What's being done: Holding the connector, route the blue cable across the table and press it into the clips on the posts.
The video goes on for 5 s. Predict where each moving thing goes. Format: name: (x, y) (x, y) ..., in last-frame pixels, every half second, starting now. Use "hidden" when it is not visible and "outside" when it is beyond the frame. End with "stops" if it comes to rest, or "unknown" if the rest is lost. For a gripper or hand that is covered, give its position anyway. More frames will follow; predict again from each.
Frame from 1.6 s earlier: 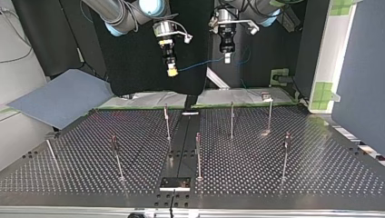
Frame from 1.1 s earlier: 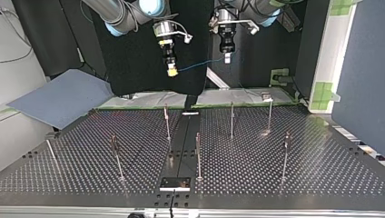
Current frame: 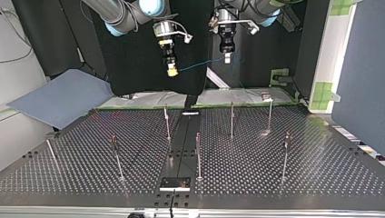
robot's right gripper: (173, 72) (173, 72) (173, 72) (173, 72) (173, 72) (173, 72) (173, 72) (176, 66) (177, 65) (177, 65) (177, 68)

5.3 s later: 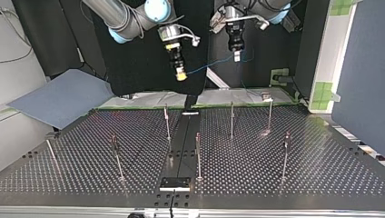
blue cable with connector: (236, 62) (237, 69) (243, 79) (251, 88) (257, 97) (264, 108) (268, 115) (271, 118) (274, 122) stops
robot's left gripper: (237, 60) (248, 73) (264, 84) (284, 93) (287, 108) (296, 121) (301, 129) (306, 137) (310, 147) (312, 158) (311, 150)
robot's right gripper: (182, 75) (189, 81) (195, 89) (203, 96) (213, 104) (217, 117) (225, 130) (228, 132) stops

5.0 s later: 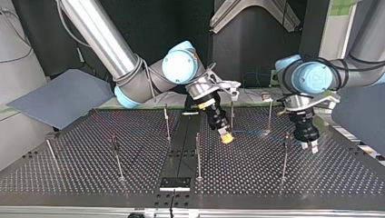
blue cable with connector: (274, 124) (271, 123) (269, 123) (268, 123) (267, 123) (267, 123) (266, 124) (266, 124) (268, 123) (267, 119) (265, 115)
robot's left gripper: (311, 150) (300, 142) (297, 126) (293, 122) (280, 122) (276, 138) (271, 146) (271, 148) (270, 145) (267, 130) (259, 111)
robot's right gripper: (227, 134) (225, 135) (218, 137) (219, 136) (218, 137) (218, 138) (216, 138) (216, 138) (216, 138) (214, 132) (207, 117)

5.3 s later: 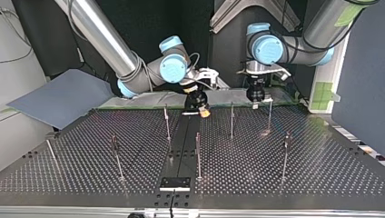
blue cable with connector: (265, 113) (263, 110) (263, 111) (263, 112) (262, 115) (262, 118) (262, 118) (261, 116) (260, 114) (258, 113) (257, 116)
robot's left gripper: (256, 108) (250, 105) (249, 107) (246, 108) (251, 121) (251, 125) (248, 121) (248, 117) (245, 107) (232, 102) (218, 104)
robot's right gripper: (205, 110) (203, 109) (202, 109) (199, 111) (194, 113) (190, 116) (189, 116) (189, 116) (188, 117) (184, 118) (182, 119)

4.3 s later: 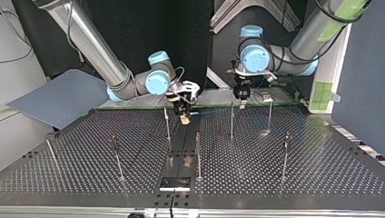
blue cable with connector: (259, 113) (257, 115) (256, 117) (255, 119) (255, 119) (254, 120) (252, 122) (250, 124) (248, 126) (247, 129) (248, 134)
robot's left gripper: (240, 104) (221, 101) (218, 110) (216, 116) (218, 115) (218, 117) (217, 122) (217, 127) (214, 131) (213, 136) (219, 147)
robot's right gripper: (186, 117) (182, 119) (182, 119) (182, 119) (182, 119) (181, 123) (172, 131) (161, 128) (155, 130) (155, 130) (156, 136)

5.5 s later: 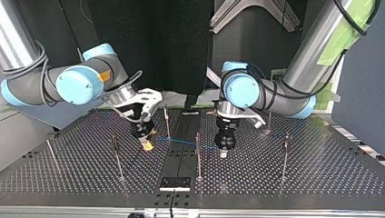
blue cable with connector: (247, 139) (244, 140) (244, 135) (242, 126) (241, 125) (239, 125) stops
robot's left gripper: (223, 156) (225, 159) (226, 153) (219, 138) (203, 129) (179, 125) (175, 133) (175, 150) (177, 149) (177, 149) (181, 144)
robot's right gripper: (151, 141) (144, 145) (144, 145) (145, 144) (144, 145) (139, 146) (135, 147) (135, 147) (135, 147) (135, 147) (137, 145)

